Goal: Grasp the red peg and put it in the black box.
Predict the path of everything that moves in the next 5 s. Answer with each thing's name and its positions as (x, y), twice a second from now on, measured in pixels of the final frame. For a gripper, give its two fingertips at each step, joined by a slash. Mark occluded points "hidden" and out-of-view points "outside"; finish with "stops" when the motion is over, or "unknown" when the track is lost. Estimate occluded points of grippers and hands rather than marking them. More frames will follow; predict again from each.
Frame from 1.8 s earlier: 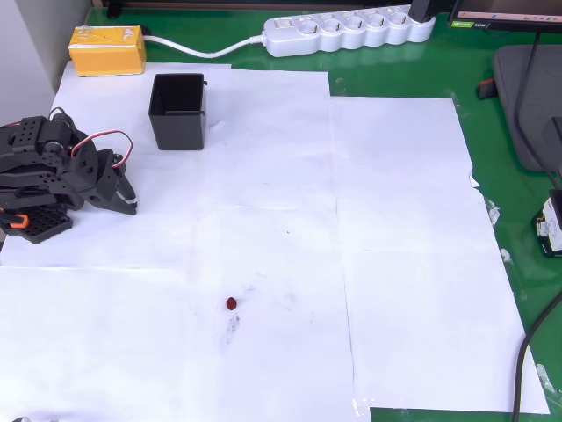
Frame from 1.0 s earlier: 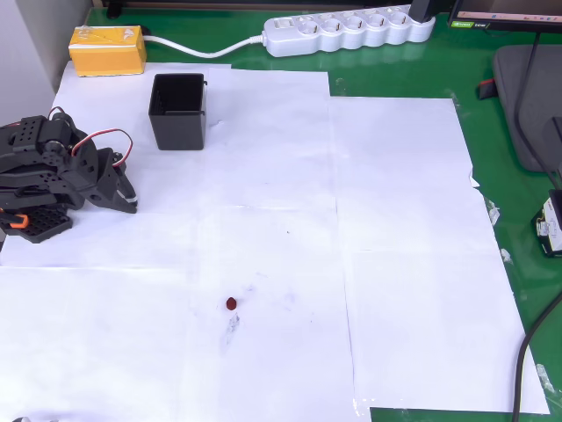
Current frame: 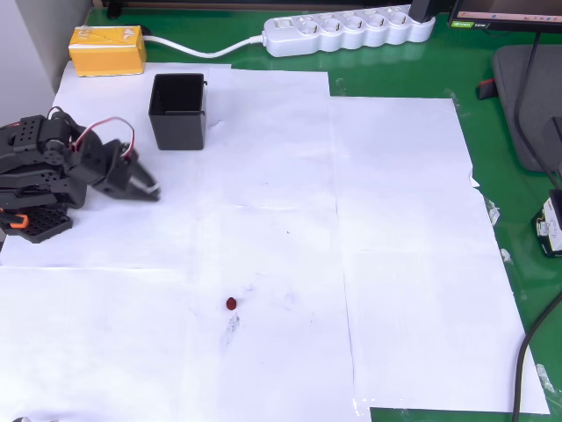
black robot gripper: (158, 200)/(160, 193) (191, 192)/(191, 185) (198, 204)/(198, 198) (209, 210)/(208, 204) (221, 220)/(222, 194) (223, 245)/(230, 201) (212, 283)/(230, 235) (209, 309)/(234, 260) (218, 318)/(242, 269) (225, 321)/(249, 271) (228, 316)/(250, 270)

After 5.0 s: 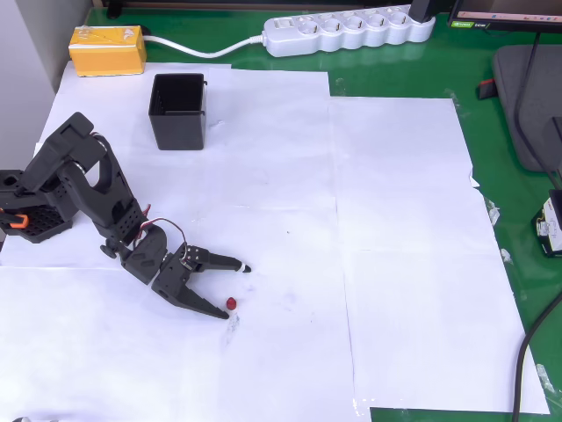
red peg: (231, 303) (232, 303) (232, 302) (233, 301) (234, 299) (234, 300) (233, 302) (228, 258) (223, 203) (211, 149) (181, 103)
black robot gripper: (228, 316)/(250, 270) (230, 315)/(251, 271) (232, 313)/(252, 273) (234, 311)/(252, 276) (235, 309)/(248, 286) (235, 309)/(242, 295) (234, 311)/(240, 298) (228, 267)/(235, 254) (221, 212)/(229, 200) (207, 157)/(217, 146) (174, 110)/(184, 99)

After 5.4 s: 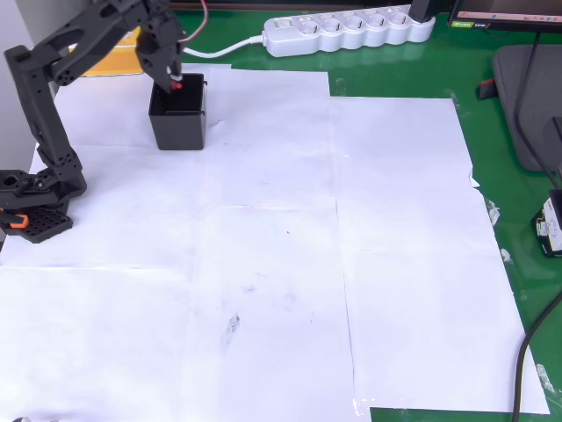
black robot gripper: (169, 93)/(177, 82) (176, 97)/(184, 86) (170, 105)/(184, 84) (171, 108)/(183, 93) (173, 115)/(180, 107) (171, 139)/(177, 131) (160, 161)/(164, 154) (148, 184)/(151, 176) (136, 207)/(138, 199) stops

